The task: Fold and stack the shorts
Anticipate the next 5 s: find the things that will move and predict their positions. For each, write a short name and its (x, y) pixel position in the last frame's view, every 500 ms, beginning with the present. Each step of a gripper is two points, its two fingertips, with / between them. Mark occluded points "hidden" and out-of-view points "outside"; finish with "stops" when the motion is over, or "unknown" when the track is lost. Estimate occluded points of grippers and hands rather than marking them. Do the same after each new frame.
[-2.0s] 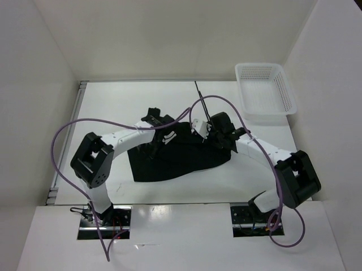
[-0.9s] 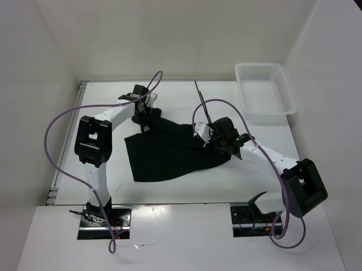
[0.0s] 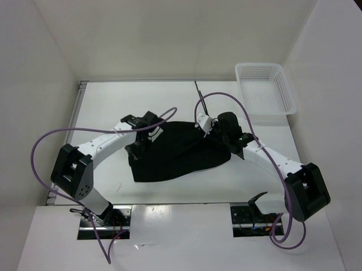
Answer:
black shorts: (176, 150) (176, 148) (176, 148) (176, 148) (176, 148) (176, 148) (176, 148) (176, 148) (182, 140) (184, 151) (183, 152)
robot's left gripper: (131, 154)/(135, 158) (123, 161)/(130, 166) (126, 158)/(133, 163) (128, 157)/(136, 157) (130, 166)/(137, 166) (133, 167)/(133, 167) (131, 161)/(131, 161) (129, 158)/(129, 158) (131, 153)/(131, 153) (145, 177)/(145, 177) (145, 184)/(150, 186)
robot's right gripper: (213, 131)/(213, 131) (214, 131)/(220, 124) (209, 139)/(216, 131) (213, 131)/(220, 128) (213, 136)/(219, 134) (213, 138)/(220, 136) (210, 135)/(213, 133) (211, 130)/(211, 130) (225, 115)/(225, 115) (231, 139)/(231, 139) (231, 142)/(241, 134)

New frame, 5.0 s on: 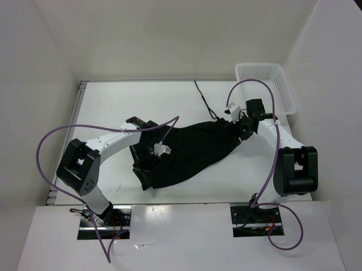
black shorts: (183, 152) (182, 151) (177, 143) (172, 132) (171, 129) (171, 129) (171, 130) (172, 130) (177, 131) (181, 133) (182, 133)
robot's left gripper: (145, 184)/(150, 186) (148, 157)/(154, 160) (142, 146)/(148, 148) (137, 121)/(145, 124) (113, 135)/(123, 135) (116, 141)/(124, 139) (123, 144)/(124, 144) (123, 142)/(123, 142) (129, 125)/(129, 125) (136, 143)/(136, 143) (142, 137)/(142, 137)
robot's right gripper: (231, 142)/(241, 134) (215, 122)/(218, 120) (210, 139)/(210, 139) (192, 129)/(196, 128) (205, 121)/(214, 118) (208, 134)/(220, 132) (210, 145)/(217, 142) (212, 139)/(212, 139) (217, 113)/(217, 113) (229, 133)/(231, 132) (220, 107)/(235, 96)

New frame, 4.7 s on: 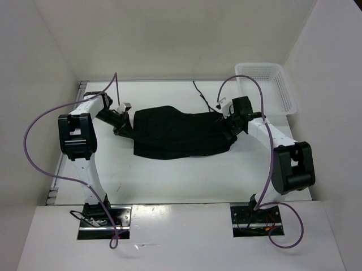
robot's left gripper: (137, 139)/(137, 139) (143, 138)/(143, 138) (143, 128)/(144, 128) (142, 125)/(143, 125) (141, 125)/(142, 124) (141, 124)/(142, 124) (141, 124)/(142, 124) (140, 125)/(141, 124) (139, 124)/(140, 124) (138, 124)/(139, 123) (138, 127)/(138, 126)
robot's right gripper: (225, 135)/(238, 125) (213, 112)/(225, 101) (153, 151)/(156, 135) (131, 155)/(137, 142) (131, 158)/(138, 147) (133, 154)/(141, 143) (140, 157)/(144, 149) (140, 162)/(142, 154) (140, 164)/(141, 162) (135, 182)/(135, 178) (167, 137)/(170, 133)

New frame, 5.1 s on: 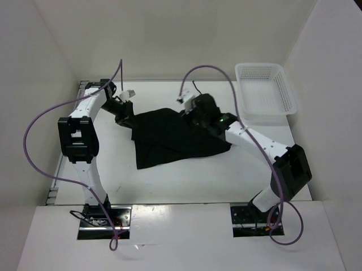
black shorts: (180, 137) (180, 137) (180, 137) (180, 137) (180, 137) (180, 137) (182, 137) (184, 141) (183, 144) stops
robot's left gripper: (138, 129)/(139, 129) (136, 144)/(137, 144) (137, 148)/(138, 147) (137, 149)/(138, 149) (137, 150)/(138, 150) (138, 150)/(138, 150) (137, 150)/(137, 150) (145, 167)/(145, 167) (135, 172)/(139, 173) (128, 136)/(134, 135) (131, 130)/(138, 131)
robot's right gripper: (185, 124)/(189, 120) (229, 126)/(239, 125) (227, 135)/(238, 134) (227, 136)/(237, 134) (226, 137)/(235, 134) (229, 144)/(232, 142) (232, 132)/(232, 132) (239, 135)/(239, 135) (234, 150)/(247, 142) (230, 133)/(244, 124) (209, 136)/(219, 126)

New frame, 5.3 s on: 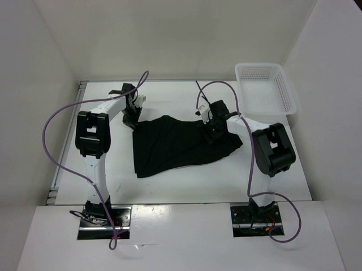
black shorts: (183, 145) (174, 128) (173, 126) (173, 126) (173, 126) (176, 126) (193, 121) (193, 122) (186, 126) (184, 126) (183, 127)
robot's left gripper: (136, 130)/(136, 130) (129, 114)/(129, 114) (123, 114)/(134, 115) (124, 132)/(134, 132) (126, 134)/(136, 134) (129, 133)/(138, 133) (144, 132)/(153, 132) (165, 128)/(169, 128) (165, 126)/(168, 126) (154, 121)/(160, 120) (155, 117)/(166, 119)
robot's right gripper: (206, 141)/(214, 134) (199, 125)/(208, 119) (204, 104)/(222, 101) (215, 122)/(231, 125) (217, 129)/(223, 130) (222, 125)/(223, 125) (237, 104)/(239, 104) (210, 106)/(212, 106) (183, 122)/(184, 121) (161, 131)/(173, 118) (195, 121)/(200, 118)

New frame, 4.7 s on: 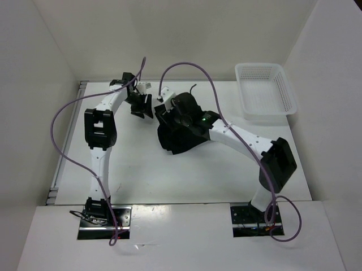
robot's left gripper: (145, 118)/(154, 117) (162, 129)/(173, 132) (154, 125)/(164, 128) (158, 136)/(164, 137) (164, 131)/(164, 131) (164, 118)/(164, 118) (151, 120)/(158, 119) (148, 105)/(160, 106) (155, 117)/(168, 120) (163, 119)/(164, 119) (167, 101)/(169, 102)
robot's right gripper: (167, 122)/(175, 113) (193, 129)/(200, 123) (175, 143)/(184, 132) (177, 144)/(182, 139) (177, 138)/(177, 138) (165, 128)/(165, 128) (152, 137)/(160, 127) (174, 118)/(183, 111) (197, 133)/(211, 128) (199, 139)/(201, 139) (199, 138)/(199, 138)

